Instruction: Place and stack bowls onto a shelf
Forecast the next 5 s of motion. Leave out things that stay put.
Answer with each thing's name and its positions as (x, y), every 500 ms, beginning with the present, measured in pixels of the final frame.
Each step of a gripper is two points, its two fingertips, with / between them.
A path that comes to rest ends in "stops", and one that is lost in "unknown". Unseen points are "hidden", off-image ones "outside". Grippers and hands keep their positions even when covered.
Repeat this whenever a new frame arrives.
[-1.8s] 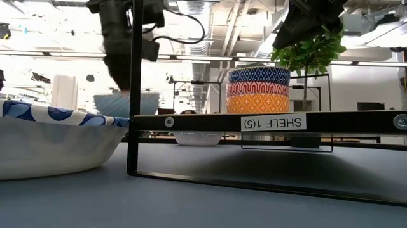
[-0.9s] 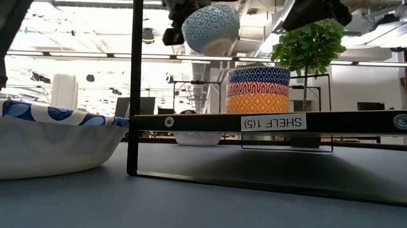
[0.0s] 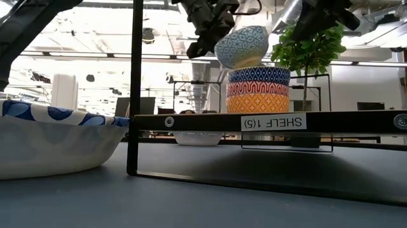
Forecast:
light blue patterned bowl: (242, 48) (245, 51) (247, 53) (250, 57) (253, 64) (253, 63) (254, 61) (256, 64) (257, 72) stops
robot's left gripper: (230, 58)/(230, 58) (231, 58)/(231, 58) (232, 61)/(232, 61) (237, 62)/(237, 62) (237, 68)/(237, 68) (238, 66)/(238, 66) (238, 66)/(238, 66) (242, 64)/(243, 63) (240, 65)/(245, 61) (221, 29)/(222, 23) outside
robot's right gripper: (292, 39)/(295, 41) (293, 41)/(296, 43) (293, 42)/(296, 44) (294, 43)/(297, 45) (295, 44)/(298, 45) (296, 53)/(299, 55) (290, 51)/(294, 53) (290, 51)/(294, 53) (288, 49)/(292, 52) (274, 55)/(278, 57) (270, 71)/(274, 72)

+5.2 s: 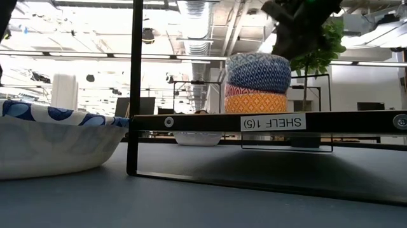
robot's left gripper: outside outside (238, 41)/(237, 35) (239, 60)/(237, 55) (244, 61)/(242, 57) (242, 71)/(240, 67) (242, 72)/(240, 68) (229, 67)/(227, 62) (215, 75)/(214, 70) (221, 76)/(220, 71) (227, 84)/(225, 79)
robot's right gripper: (270, 64)/(273, 66) (289, 14)/(292, 19) (288, 32)/(292, 37) (287, 45)/(291, 50) (287, 52)/(291, 56) (285, 70)/(290, 73) (281, 75)/(286, 78) (283, 75)/(287, 78) (283, 60)/(287, 64) (279, 64)/(283, 67) (276, 69)/(281, 72)

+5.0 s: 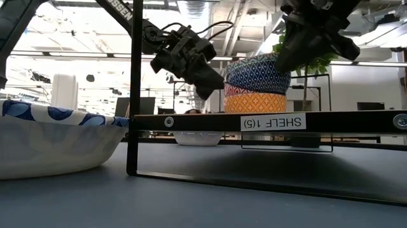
light blue patterned bowl: (258, 73) (259, 73) (264, 73) (266, 73) (267, 73) (270, 73) (273, 73) stops
navy patterned bowl: (258, 80) (260, 80) (264, 80) (266, 80) (268, 79) (271, 78) stops
red patterned bowl: (255, 99) (257, 99) (261, 98) (262, 98) (264, 97) (268, 93) (270, 89) stops
orange patterned bowl: (256, 106) (257, 106) (261, 107) (262, 107) (265, 107) (269, 107) stops
robot's left gripper: (227, 84)/(225, 79) (230, 101)/(227, 96) (234, 95)/(231, 89) (229, 86)/(226, 80) (238, 93)/(234, 87) (239, 95)/(236, 90) (239, 96)/(235, 91) (239, 97)/(236, 91) (239, 97)/(236, 91) (240, 97)/(238, 92) (242, 99)/(239, 94)
robot's right gripper: (276, 69)/(281, 72) (274, 73)/(279, 77) (275, 74)/(280, 77) (276, 74)/(281, 78) (277, 75)/(281, 78) (275, 77)/(280, 80) (290, 52)/(295, 55) (291, 44)/(295, 48) (287, 49)/(291, 52) (287, 59)/(291, 61) (286, 62)/(290, 65)

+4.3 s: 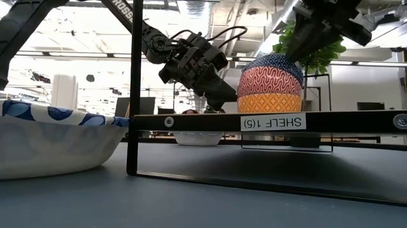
robot's left gripper: (239, 97)/(236, 92) (242, 97)/(239, 92) (239, 96)/(237, 91) (240, 69)/(236, 64) (261, 60)/(261, 60) (254, 81)/(254, 81) (253, 82)/(253, 82) (251, 104)/(251, 104) (252, 106)/(252, 106) (252, 105)/(252, 105) (253, 103)/(253, 103)
robot's right gripper: (286, 58)/(291, 61) (286, 60)/(291, 63) (286, 63)/(291, 65) (286, 63)/(291, 65) (289, 61)/(293, 64) (288, 60)/(293, 63) (273, 25)/(277, 29) (265, 37)/(268, 39) (269, 43)/(270, 43) (271, 67)/(271, 67) (272, 42)/(273, 42)

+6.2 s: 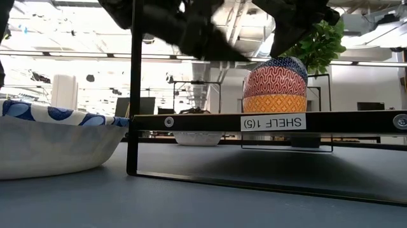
red patterned bowl: (275, 88) (275, 88) (277, 89) (277, 91) (278, 92) (278, 93) (278, 97) stops
robot's left gripper: (251, 61)/(251, 61) (260, 75)/(260, 75) (255, 82)/(255, 82) (256, 52)/(256, 52) (263, 61)/(263, 61) (267, 68)/(267, 68) (262, 91)/(262, 91) (260, 58)/(260, 58) (199, 53)/(199, 53) (189, 87)/(189, 87) (192, 91)/(193, 91)
robot's right gripper: (274, 57)/(275, 56) (272, 56)/(273, 56) (272, 43)/(273, 43) (288, 46)/(288, 46) (305, 50)/(306, 50) (307, 51)/(307, 51) (308, 52)/(309, 52) (310, 57)/(311, 57) (289, 33)/(291, 33) (294, 48)/(301, 48) (294, 73)/(301, 72)

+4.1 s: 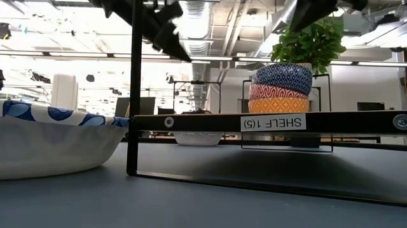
white paper bowl with blue rim: (198, 135) (198, 135) (198, 135) (198, 135) (198, 134) (196, 111) (191, 73) (224, 60) (252, 54) (272, 61) (279, 85)
robot's left gripper: (192, 63)/(192, 63) (189, 91)/(190, 91) (193, 91)/(194, 90) (199, 113)/(198, 115) (191, 133)/(190, 138) (189, 132)/(189, 132) (181, 58)/(181, 58) (188, 53)/(188, 53) (200, 46)/(200, 46) (206, 31)/(191, 37) (230, 46)/(212, 51)
robot's right gripper: (291, 31)/(293, 31) (293, 54)/(300, 54) (293, 73)/(299, 72) (288, 51)/(294, 52) (289, 50)/(295, 51) (288, 48)/(295, 49) stops

